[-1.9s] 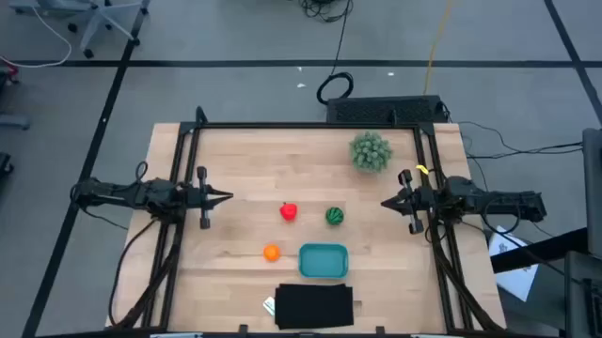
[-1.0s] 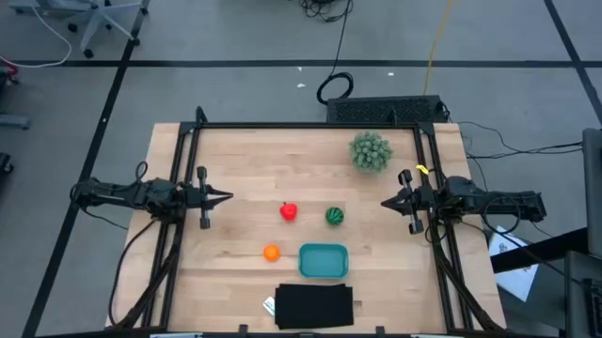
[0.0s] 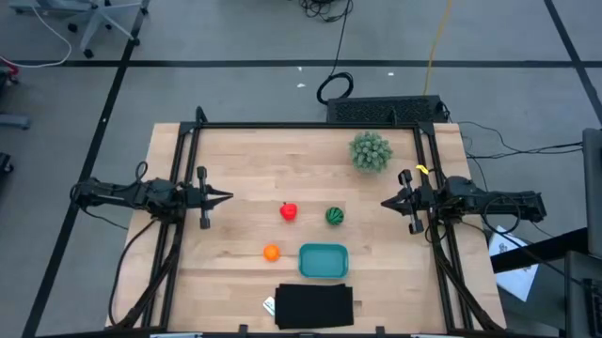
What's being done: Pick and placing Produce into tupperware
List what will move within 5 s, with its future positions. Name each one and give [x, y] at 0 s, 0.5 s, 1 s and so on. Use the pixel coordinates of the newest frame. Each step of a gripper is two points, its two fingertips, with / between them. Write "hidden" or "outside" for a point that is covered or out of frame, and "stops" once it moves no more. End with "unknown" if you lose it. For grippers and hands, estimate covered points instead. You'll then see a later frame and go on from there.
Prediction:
robot's left gripper: [233, 194]/[233, 196] [233, 194]/[233, 196] [233, 194]/[233, 196] [232, 191]/[232, 192] [228, 182]/[228, 184] stops
robot's right gripper: [382, 204]/[382, 204] [382, 204]/[382, 204] [382, 204]/[382, 204] [382, 203]/[382, 203] [382, 203]/[382, 203] [376, 205]/[376, 205] [375, 204]/[375, 204] [367, 199]/[367, 199] [353, 191]/[353, 191] [332, 181]/[332, 181] [323, 177]/[323, 177]

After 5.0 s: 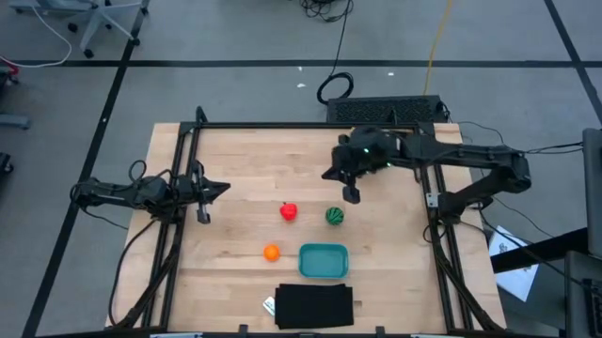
robot's right gripper: [323, 177]/[323, 177] [334, 180]/[334, 180] [330, 189]/[330, 189] [328, 192]/[328, 192] [336, 200]/[330, 194] [340, 210]/[325, 194] [341, 218]/[327, 202] [341, 221]/[328, 205] stops

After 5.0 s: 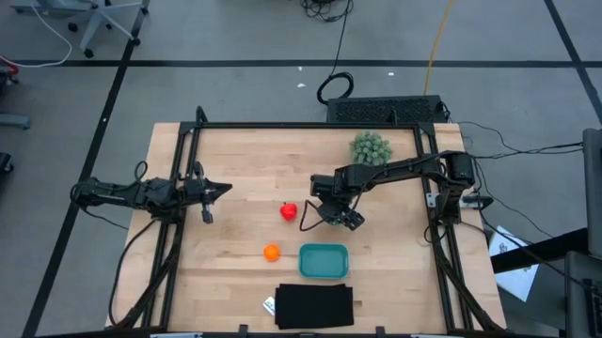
small green toy watermelon: [334, 216] [334, 216] hidden hidden hidden hidden hidden hidden hidden [316, 254] [317, 256]
robot's right gripper: [339, 223]/[327, 210] [338, 222]/[327, 210] [337, 218]/[328, 204] [341, 214]/[333, 198] [342, 209]/[336, 191] [333, 230]/[326, 213] [321, 256]/[311, 239] [319, 262]/[309, 246] [322, 267]/[310, 253] stops

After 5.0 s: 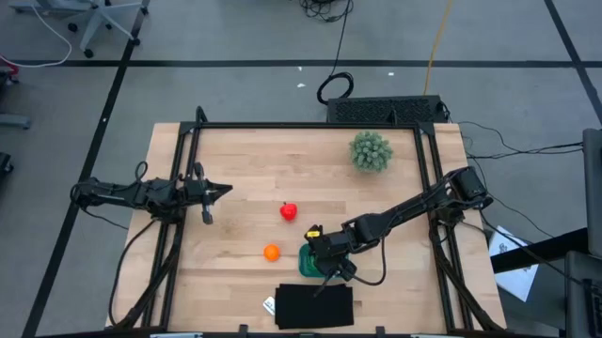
robot's right gripper: [322, 269]/[309, 255] [320, 265]/[309, 251] [320, 265]/[309, 251] [320, 266]/[309, 250] [319, 263]/[308, 246] [319, 257]/[310, 243] [315, 251]/[314, 250] [309, 230]/[309, 230] [330, 182]/[330, 182] [366, 164]/[366, 164] [385, 173]/[385, 173]

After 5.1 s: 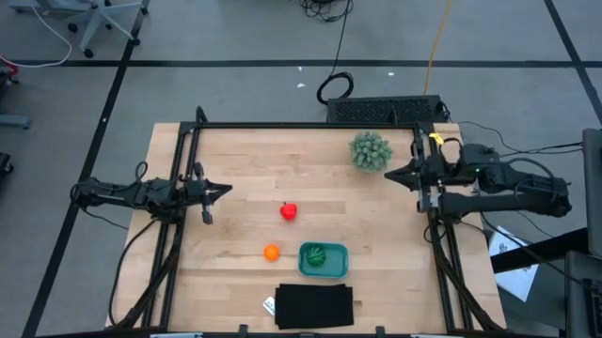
robot's left gripper: [232, 186]/[233, 188] [232, 186]/[233, 188] [232, 186]/[233, 188] [232, 183]/[232, 185] [254, 174]/[254, 175] [287, 160]/[287, 162] [313, 153]/[313, 154] [321, 148]/[321, 150] [314, 165]/[313, 166] [306, 172]/[305, 174] [298, 178]/[297, 179]
robot's right gripper: [384, 175]/[384, 175] [386, 182]/[386, 182] [379, 188]/[379, 188] [379, 188]/[379, 188] [378, 189]/[378, 189] [378, 189]/[378, 189] [377, 190]/[377, 190] [377, 190]/[377, 190] stops

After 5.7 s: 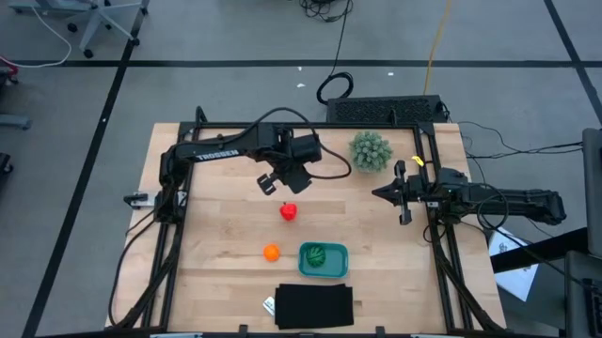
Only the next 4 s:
robot's left gripper: [297, 176]/[296, 177] [304, 175]/[294, 183] [308, 176]/[294, 187] [305, 188]/[290, 196] [295, 195]/[281, 202] [301, 202]/[283, 210] stops

